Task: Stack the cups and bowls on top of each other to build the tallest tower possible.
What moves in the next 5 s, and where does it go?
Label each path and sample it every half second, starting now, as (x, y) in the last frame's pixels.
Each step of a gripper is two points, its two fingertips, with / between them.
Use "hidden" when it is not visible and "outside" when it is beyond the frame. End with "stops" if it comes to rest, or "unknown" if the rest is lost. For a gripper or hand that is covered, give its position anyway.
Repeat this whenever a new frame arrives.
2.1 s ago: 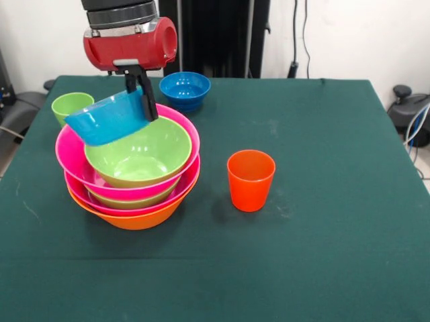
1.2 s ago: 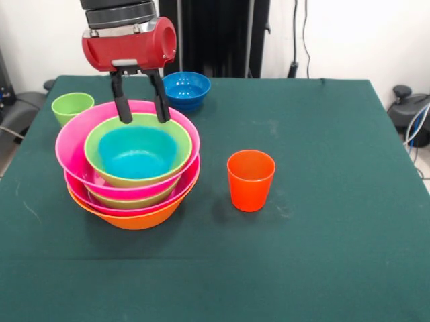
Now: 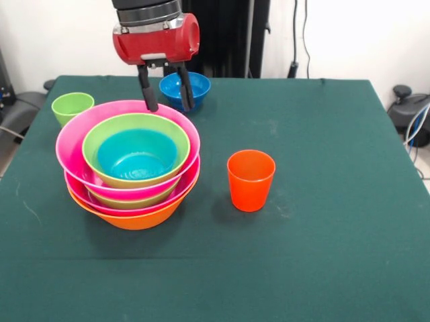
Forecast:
gripper: (186, 108)/(160, 109) (190, 100)/(164, 101) (228, 84)/(199, 86) (244, 71)/(216, 73) (245, 70)/(217, 71) (266, 90)/(238, 92) (277, 104)/(250, 106) (281, 124)/(254, 126) (272, 142)/(246, 143) (272, 155)/(247, 156) (286, 165)/(261, 165)

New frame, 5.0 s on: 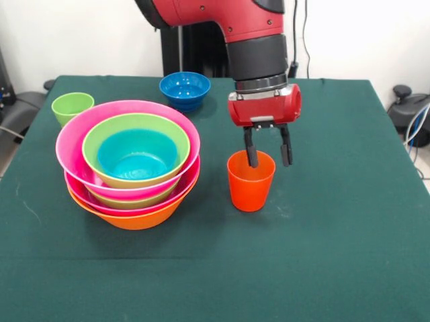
orange cup: (251, 180) (251, 180) (251, 180) (249, 179) (245, 178) (233, 176) (225, 157) (219, 112) (211, 97) (182, 83) (135, 74)
gripper: (286, 165)/(261, 165) (292, 171)/(267, 171) (292, 176)/(268, 177) (283, 180)/(260, 180) (273, 181)/(262, 181) (251, 179)/(251, 179) (247, 157)/(247, 157) (242, 109)/(242, 109) (238, 98)/(238, 98) (204, 84)/(204, 84) (148, 73)/(148, 73)

